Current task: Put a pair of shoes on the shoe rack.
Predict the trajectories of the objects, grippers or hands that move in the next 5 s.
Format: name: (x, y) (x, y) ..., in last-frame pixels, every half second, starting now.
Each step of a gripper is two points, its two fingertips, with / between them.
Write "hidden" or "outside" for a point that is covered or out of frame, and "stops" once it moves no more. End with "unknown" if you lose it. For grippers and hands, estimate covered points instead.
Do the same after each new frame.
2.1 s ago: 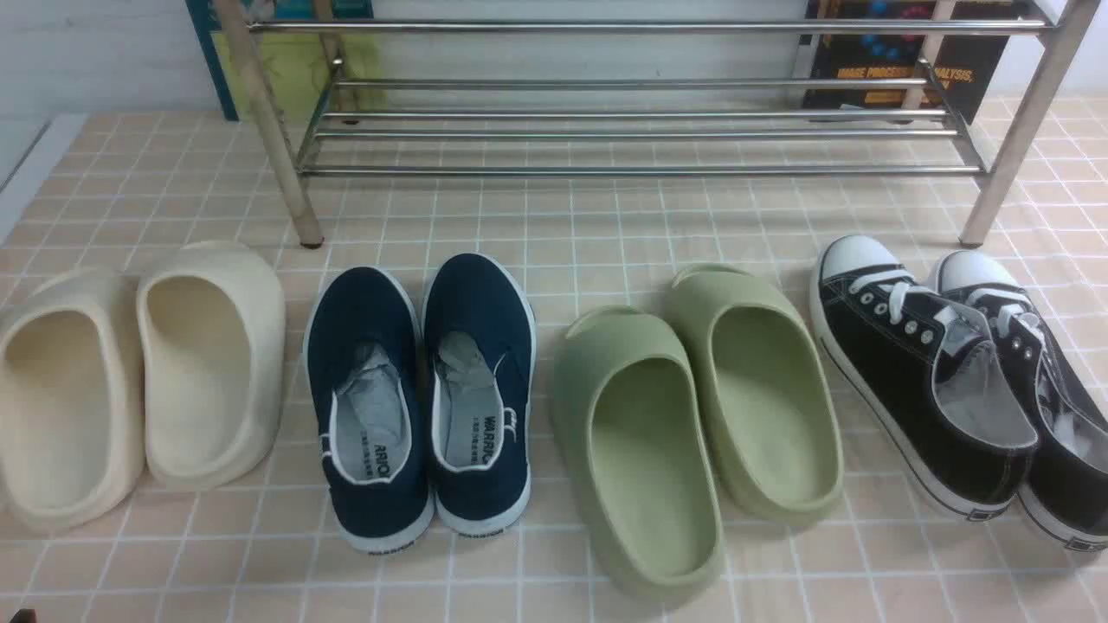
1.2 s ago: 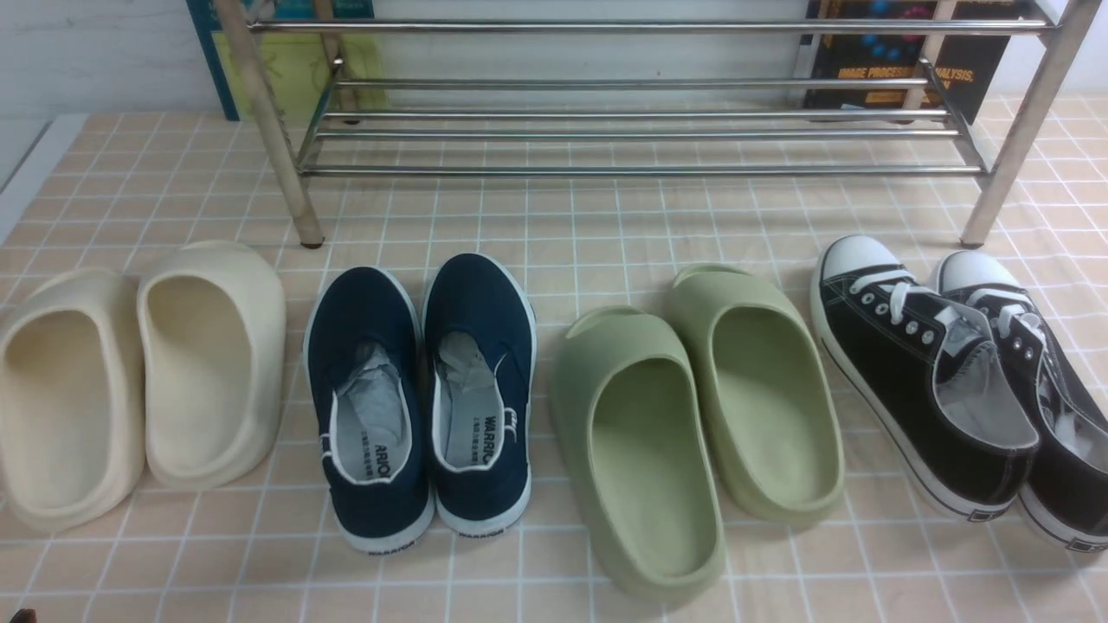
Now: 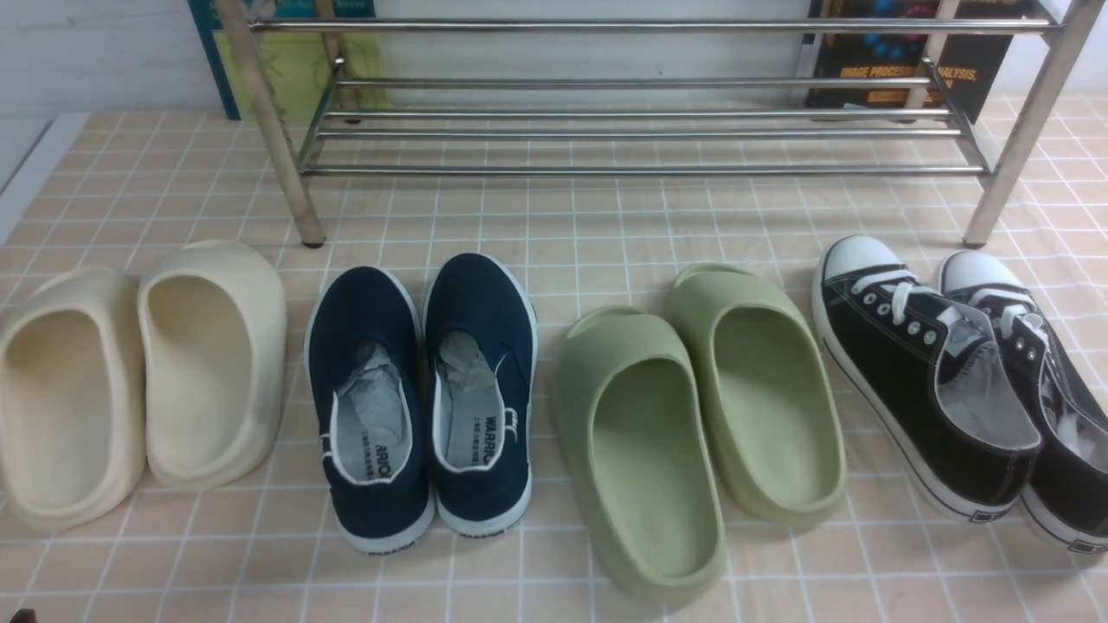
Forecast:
navy slip-on shoe: (369, 407) (369, 407) (369, 407) (369, 407) (369, 407) (369, 407) (369, 407) (369, 407) (369, 407) (371, 365) (375, 275)
robot's left gripper: outside outside outside/(32, 595) outside outside outside outside (215, 475)/(222, 476) (320, 477)/(393, 475) (340, 465)/(379, 464) (347, 291)/(353, 291)

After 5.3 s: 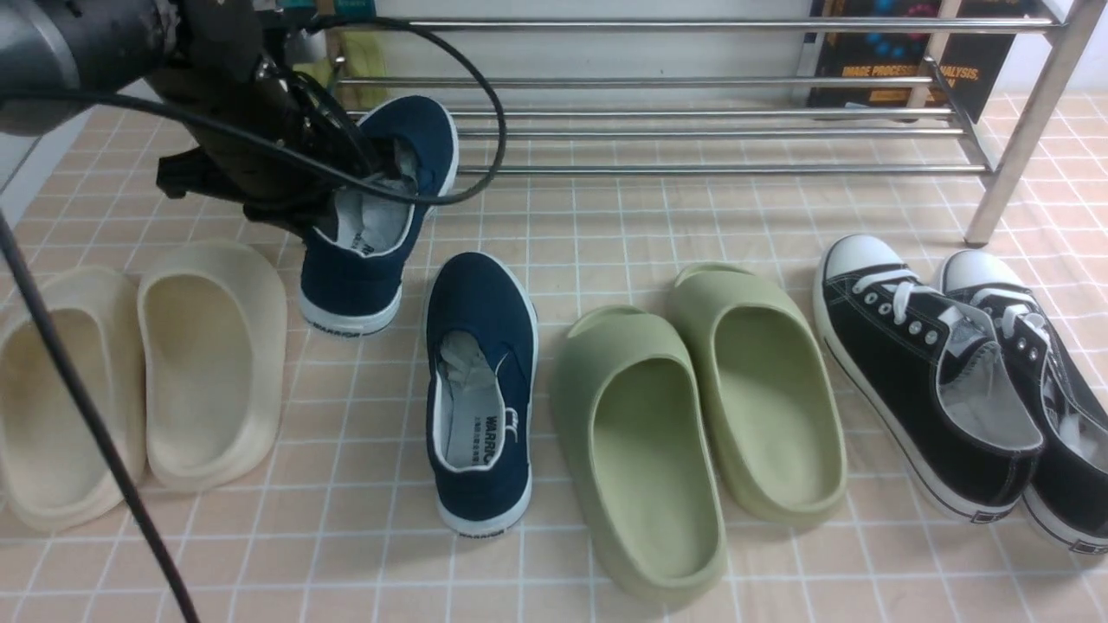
navy slip-on shoe: (377, 215) (416, 146) (426, 128) stops
navy slip-on shoe: (480, 393) (480, 393) (480, 393) (480, 393) (480, 393) (482, 382) (499, 297) (520, 226) (519, 150) (504, 121) (505, 128)
robot's left gripper: (374, 216)/(380, 215) (421, 138)/(426, 137) (418, 115)/(449, 108) (327, 82)/(357, 84) (412, 386)/(423, 389) (439, 417)/(505, 424) (472, 401)/(476, 401) (491, 226)/(494, 226) (534, 164)/(538, 163) (516, 115)/(547, 106) (432, 41)/(481, 40)

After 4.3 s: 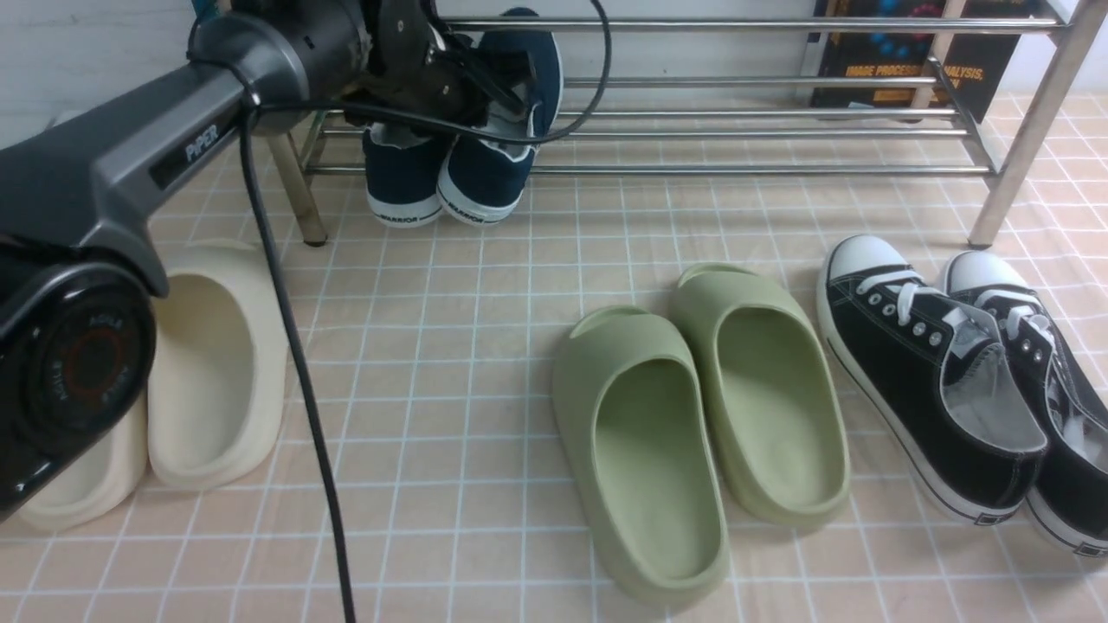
navy slip-on shoe: (421, 130) (421, 130) (421, 130) (423, 129) (425, 128) (426, 128) (426, 128) (427, 109) (427, 91) (426, 96) (424, 101)
navy slip-on shoe: (504, 118) (505, 128) (505, 128) (513, 115) (520, 103) stops
robot's left gripper: (520, 107)/(537, 103) (477, 81)/(526, 74) (463, 198)/(478, 200) (547, 199)/(549, 199) (552, 140)/(555, 140) outside (391, 185)/(397, 186) (459, 198)/(463, 198) (452, 140)/(457, 140) outside outside

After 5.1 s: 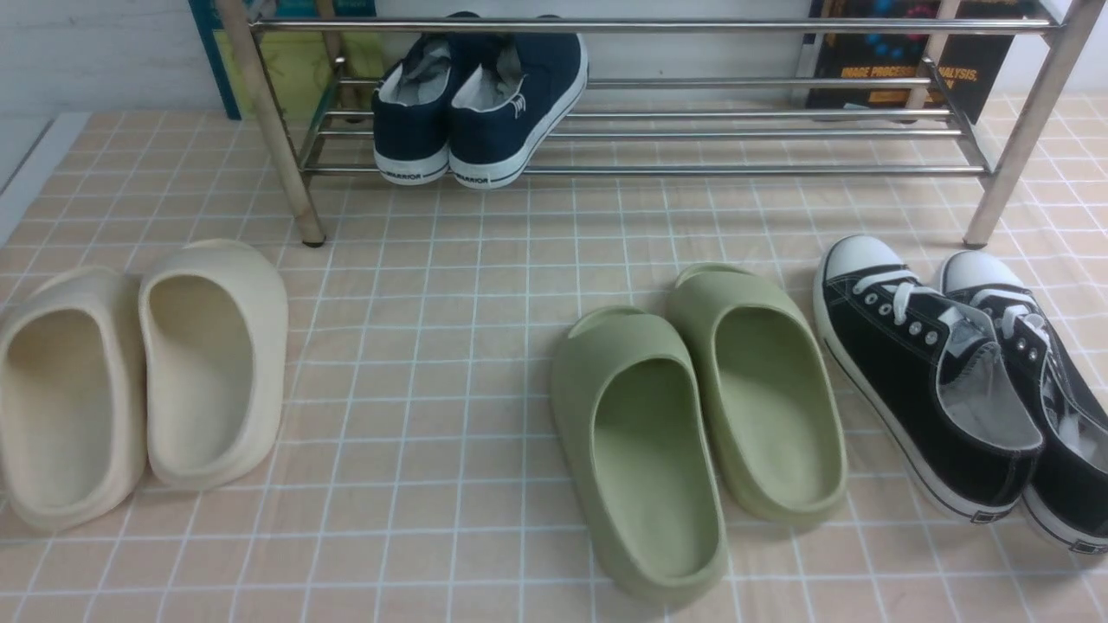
robot's left gripper: outside outside outside outside (3, 596)/(7, 596) (8, 621)/(12, 621) (7, 621)/(14, 621) outside/(2, 621) stops

